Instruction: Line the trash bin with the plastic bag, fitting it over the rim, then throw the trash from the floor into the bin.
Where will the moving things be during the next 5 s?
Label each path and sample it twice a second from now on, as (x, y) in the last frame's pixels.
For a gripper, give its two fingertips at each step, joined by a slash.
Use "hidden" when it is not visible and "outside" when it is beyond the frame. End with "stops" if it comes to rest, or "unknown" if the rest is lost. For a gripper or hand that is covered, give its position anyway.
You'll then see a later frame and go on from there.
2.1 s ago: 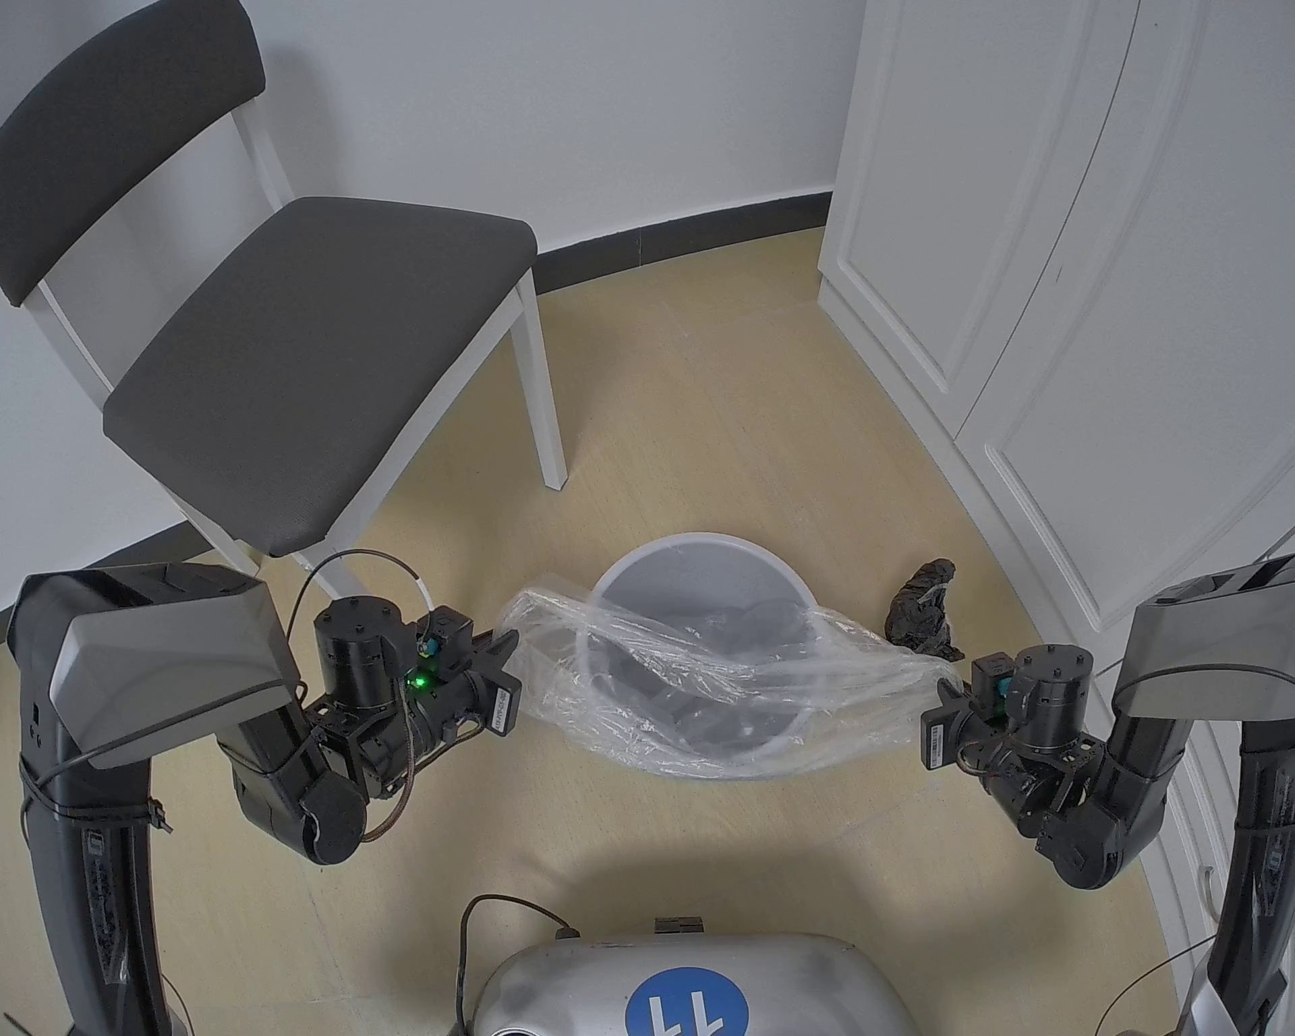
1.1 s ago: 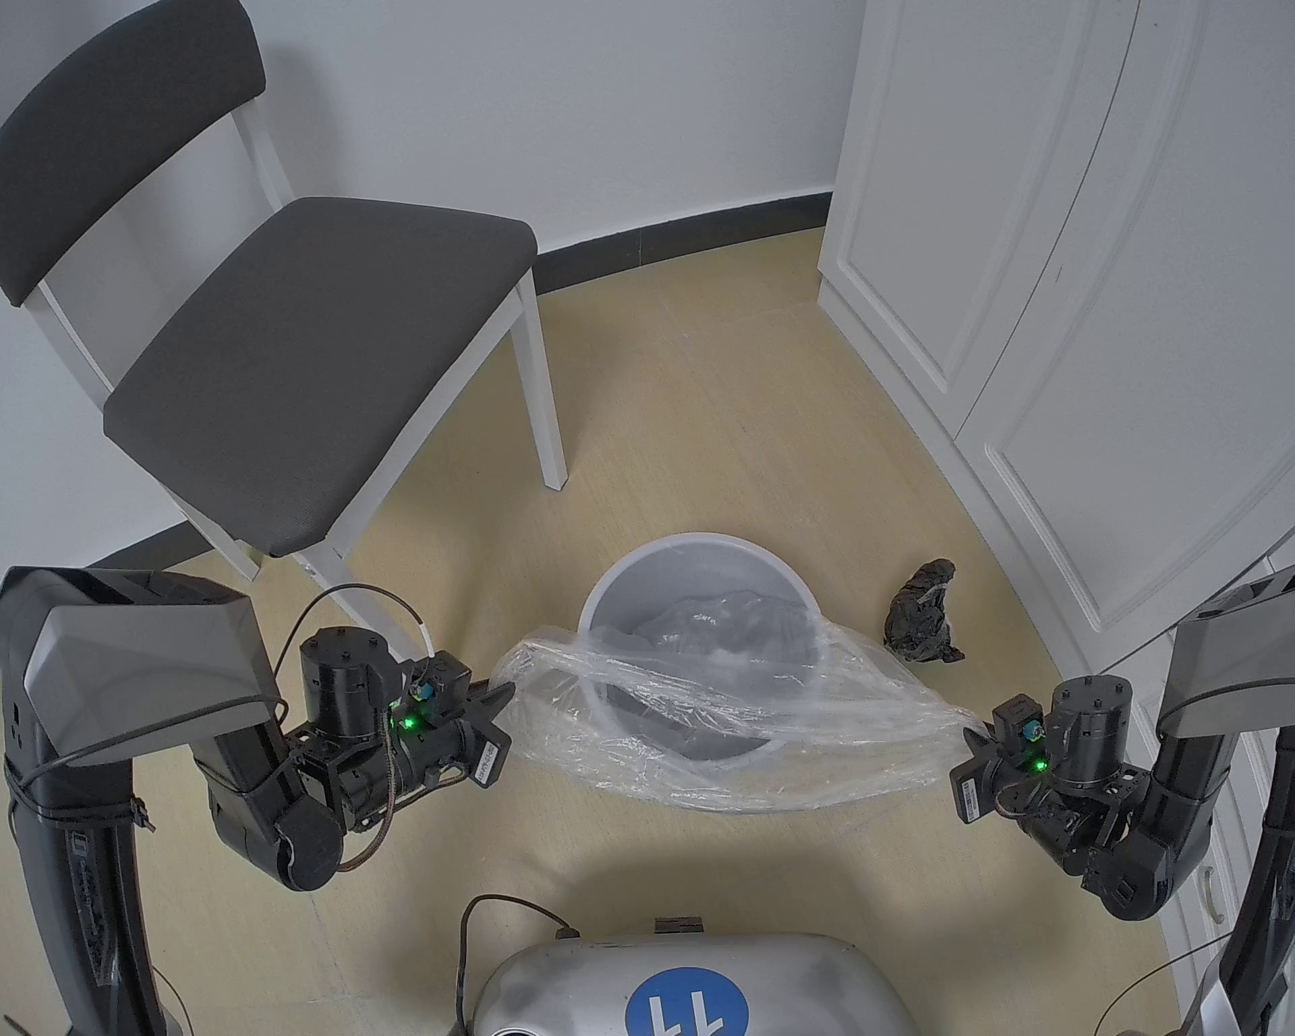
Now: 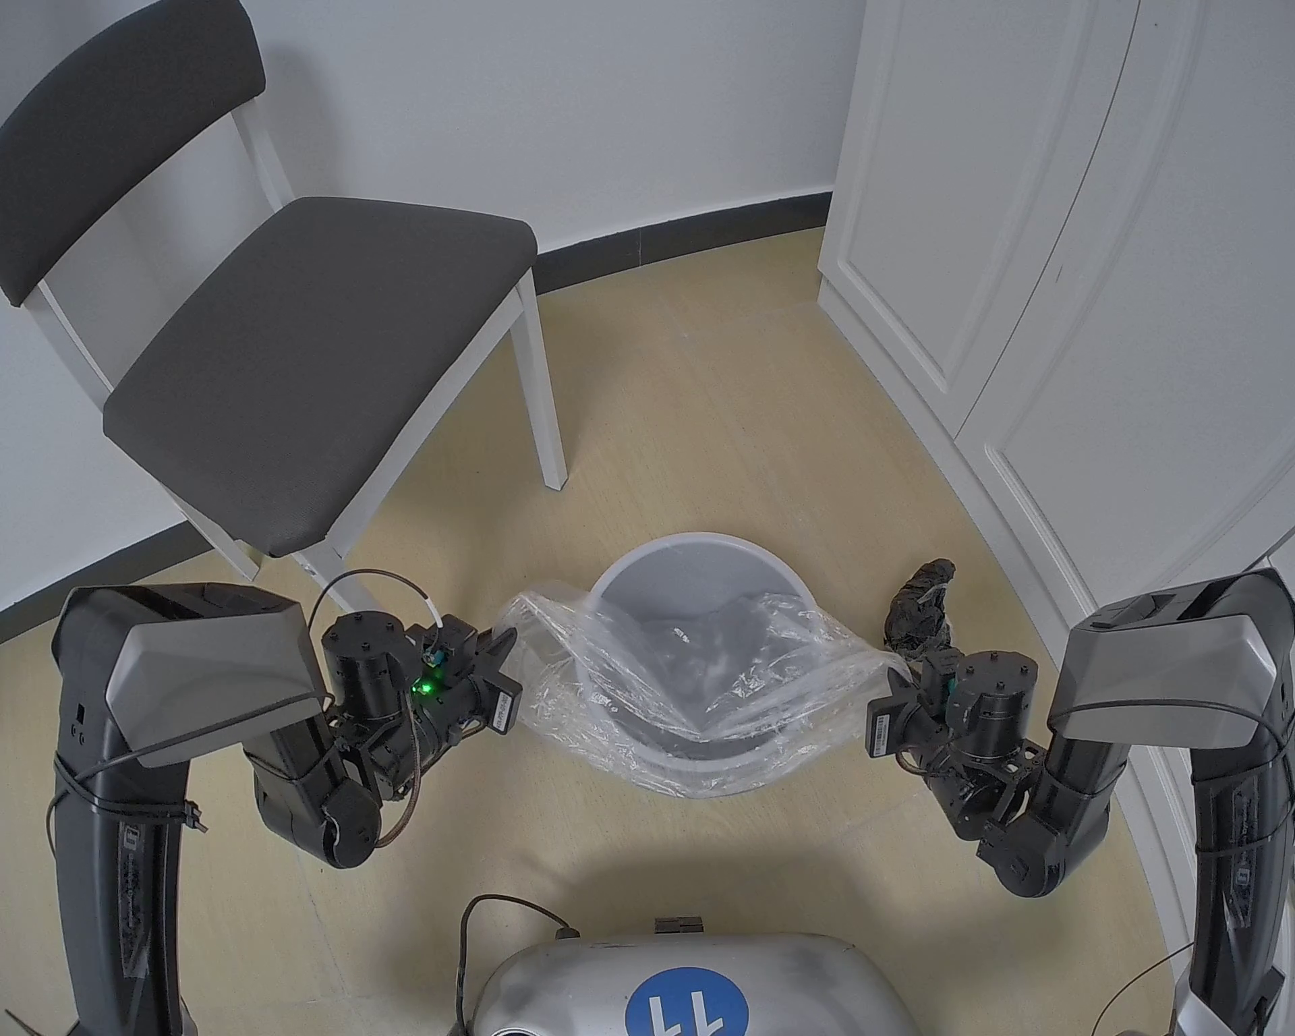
robot's left gripper: (508, 634)/(512, 636) (502, 604)/(507, 607) (509, 617)/(514, 619) (500, 627)/(504, 629) (499, 629)/(504, 631) (504, 620)/(509, 622) (505, 619)/(510, 621) (505, 620)/(510, 622) (502, 620)/(507, 622) (494, 625)/(499, 627) (491, 627)/(496, 629)
robot's right gripper: (895, 670)/(899, 668) (892, 635)/(897, 634) (908, 642)/(912, 641) (915, 671)/(920, 671) (913, 684)/(918, 683) (912, 692)/(917, 691) (895, 703)/(899, 702) (892, 718)/(896, 716) (893, 727)/(896, 726) (900, 738)/(904, 738) (907, 756)/(910, 754)

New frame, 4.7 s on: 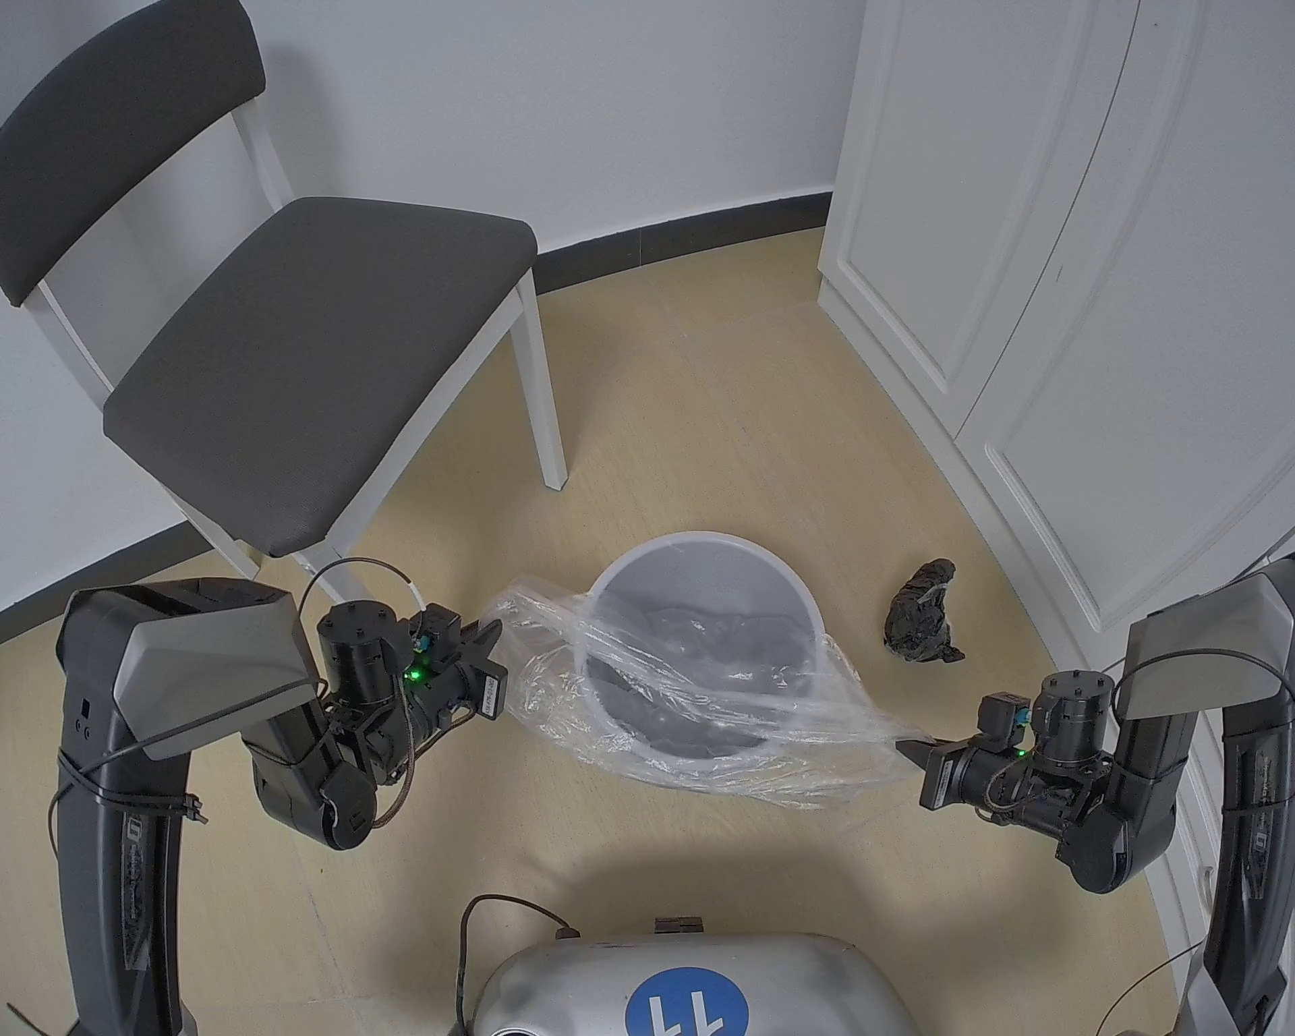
robot's left gripper: (493, 626)/(498, 629) (490, 626)/(495, 629) (491, 625)/(496, 627) (493, 626)/(497, 628) (493, 628)/(498, 630) (491, 630)/(496, 632) (492, 625)/(496, 627) (465, 622)/(537, 662) (452, 622)/(532, 679) (442, 589)/(531, 649) (400, 500)/(503, 563)
robot's right gripper: (901, 745)/(905, 744) (907, 762)/(911, 761) (899, 766)/(916, 759) (868, 776)/(929, 750) (931, 796)/(951, 767) (957, 804)/(975, 776) (930, 733)/(990, 715) (865, 714)/(952, 674) (839, 737)/(935, 688) (804, 770)/(898, 695) (760, 758)/(846, 674)

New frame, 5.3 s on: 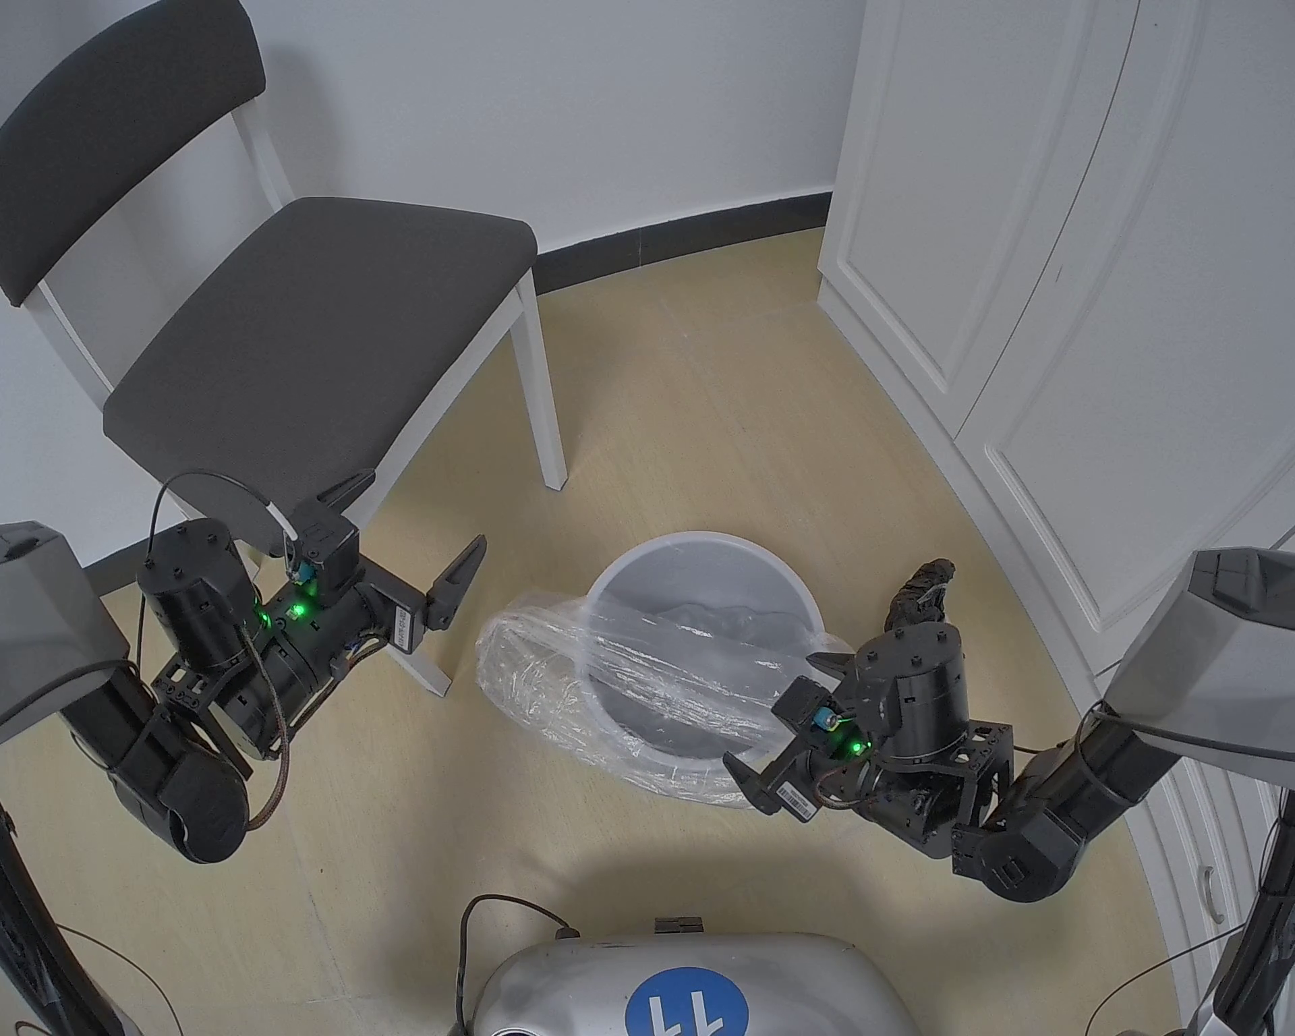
clear plastic bag: (698, 704) (698, 704) (696, 704) (693, 704) (692, 688) (690, 646) (690, 626) stops
robot's right gripper: (733, 754)/(811, 663) (715, 746)/(787, 655) (703, 748)/(772, 658) (703, 737)/(771, 652) (736, 625)/(740, 620) (756, 505)/(760, 502) (743, 408)/(748, 407) (740, 429)/(745, 428) (717, 480)/(722, 478) (732, 470)/(737, 468) (705, 473)/(757, 453)

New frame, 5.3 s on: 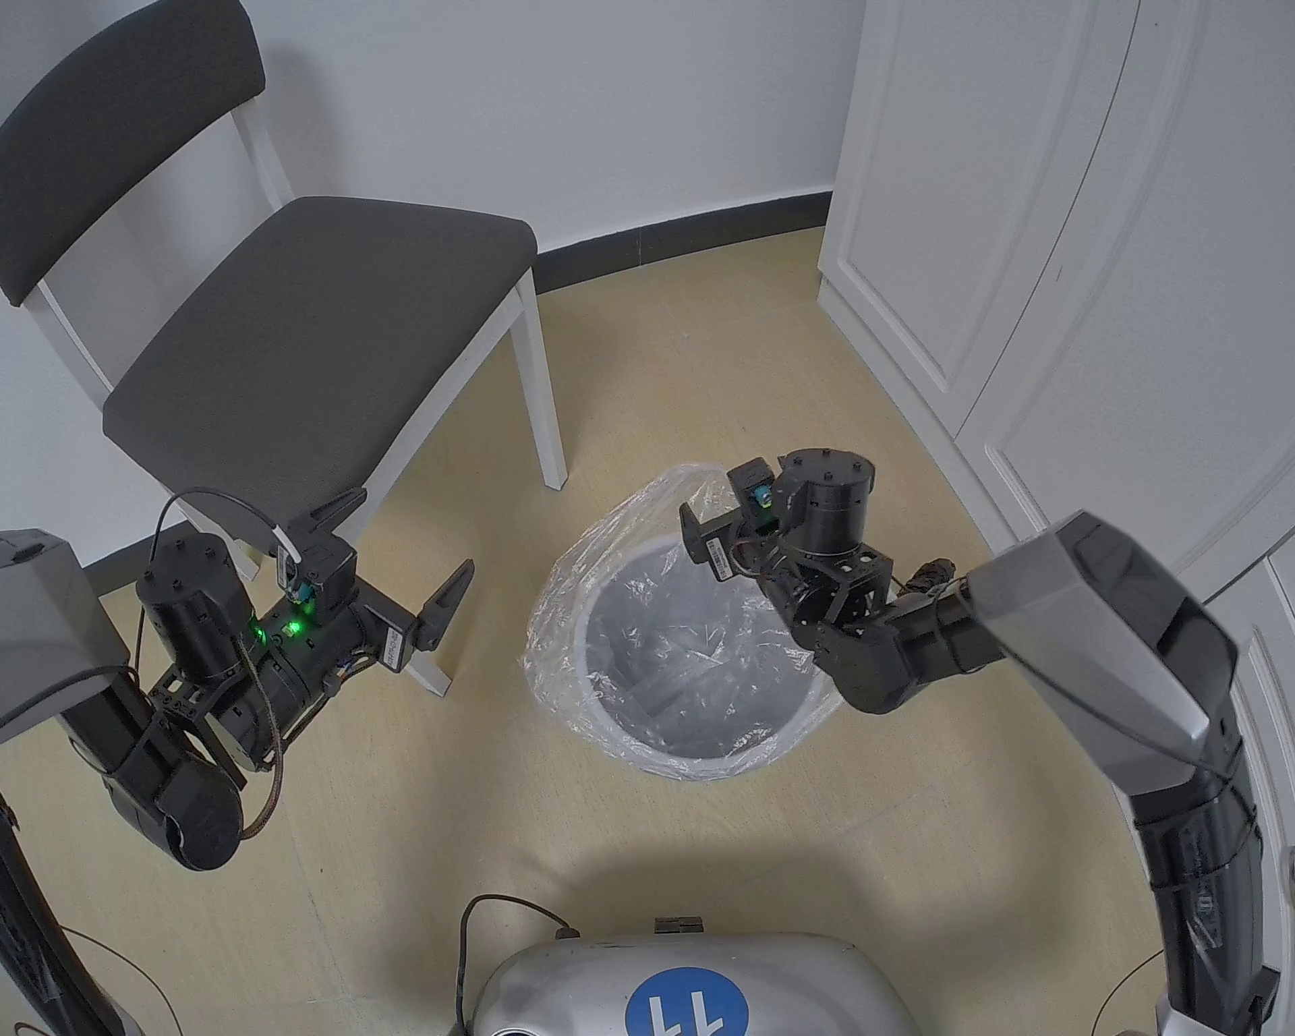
clear plastic bag: (698, 627) (702, 626) (706, 625) (706, 625) (706, 626) (705, 630) (701, 636) (695, 649) (689, 662) stops
robot's left gripper: (365, 501)/(467, 568) (427, 527)/(531, 590) (523, 569)/(631, 604) (521, 582)/(623, 612) (491, 568)/(588, 588) (476, 554)/(571, 568) (476, 557)/(570, 571) (472, 559)/(565, 571) (472, 560)/(566, 573) (472, 562)/(565, 575) (459, 555)/(554, 570)
robot's right gripper: (689, 507)/(781, 463) (767, 552)/(870, 535) (831, 592)/(928, 595) (841, 599)/(933, 604) (843, 554)/(932, 567) (845, 561)/(931, 575) (831, 566)/(910, 586) (817, 605)/(893, 624) (818, 628)/(891, 645) (815, 654)/(887, 670) (836, 648)/(914, 652)

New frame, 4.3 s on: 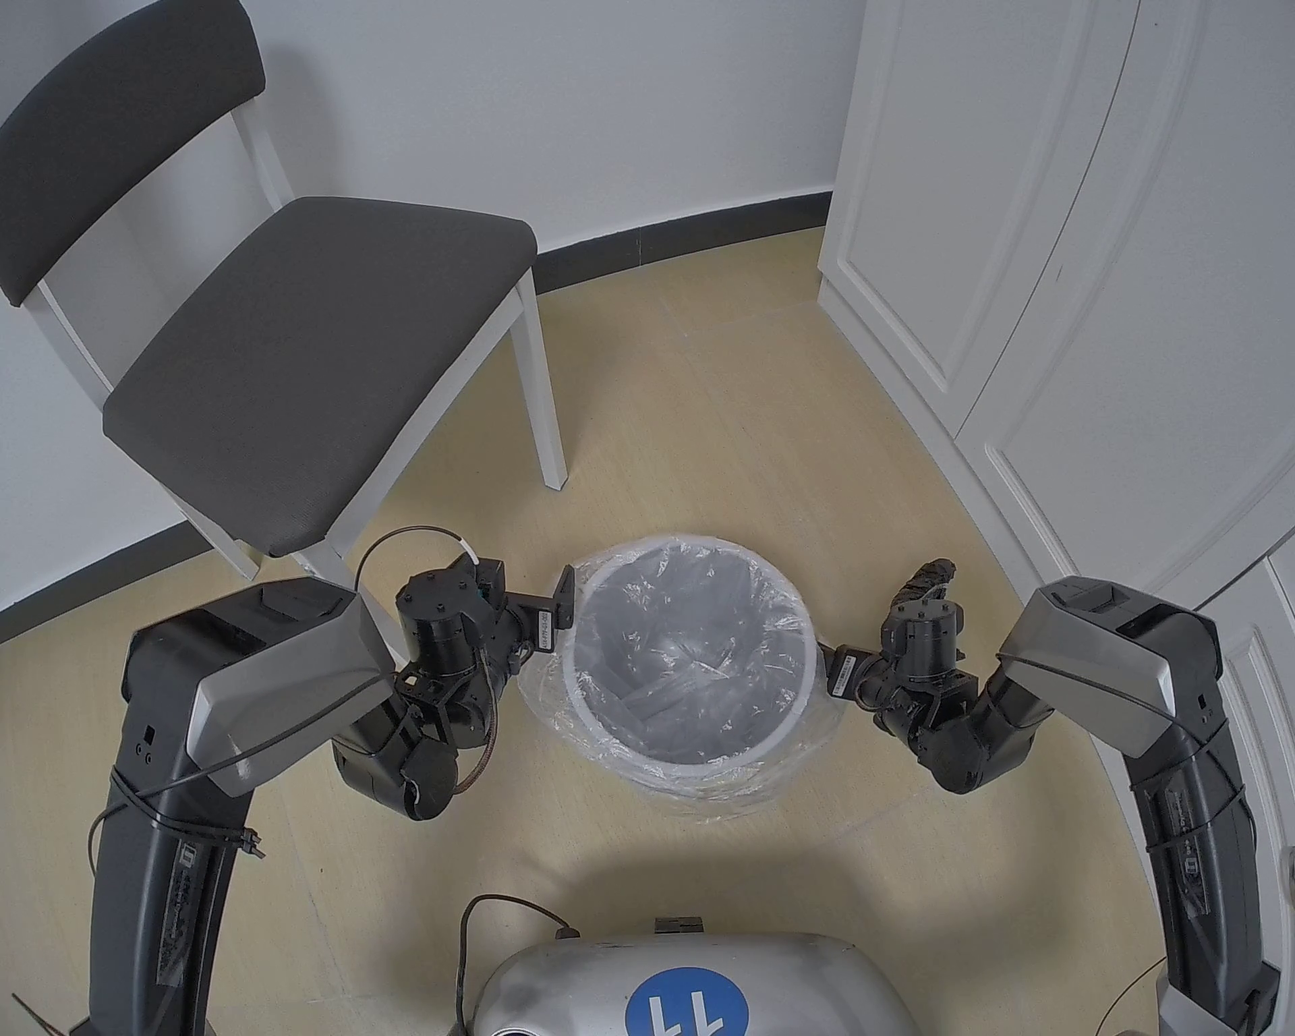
robot's left gripper: (472, 562)/(566, 575) (467, 559)/(561, 572) (455, 581)/(548, 616) (451, 628)/(536, 677) (476, 658)/(554, 703) (478, 686)/(554, 728) stops
robot's right gripper: (817, 646)/(889, 662) (823, 638)/(897, 654) (855, 668)/(936, 656) (875, 672)/(956, 653) (863, 692)/(943, 671) (840, 710)/(918, 694) (804, 701)/(878, 701) (799, 712)/(871, 717) (803, 719)/(879, 714) (857, 687)/(932, 673) (833, 651)/(906, 660)

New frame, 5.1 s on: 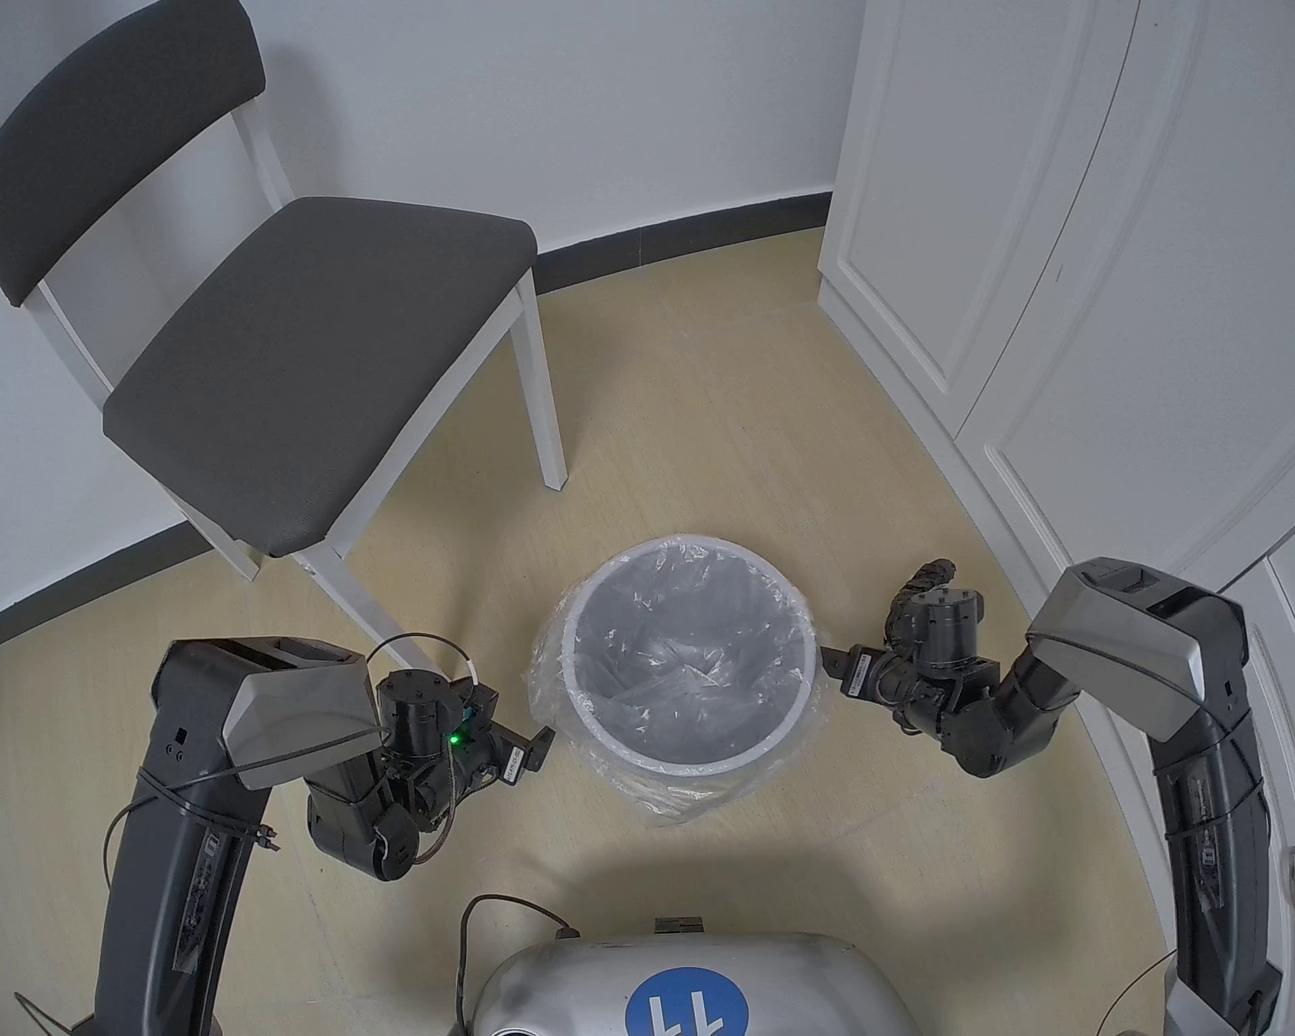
robot's right gripper: (823, 652)/(894, 668) (786, 665)/(854, 688) (796, 675)/(866, 694) (833, 737)/(910, 719) (836, 776)/(908, 736) (786, 759)/(859, 735) (796, 772)/(867, 753) (870, 752)/(939, 715) (857, 690)/(929, 683) (808, 677)/(878, 700) (786, 687)/(855, 713)

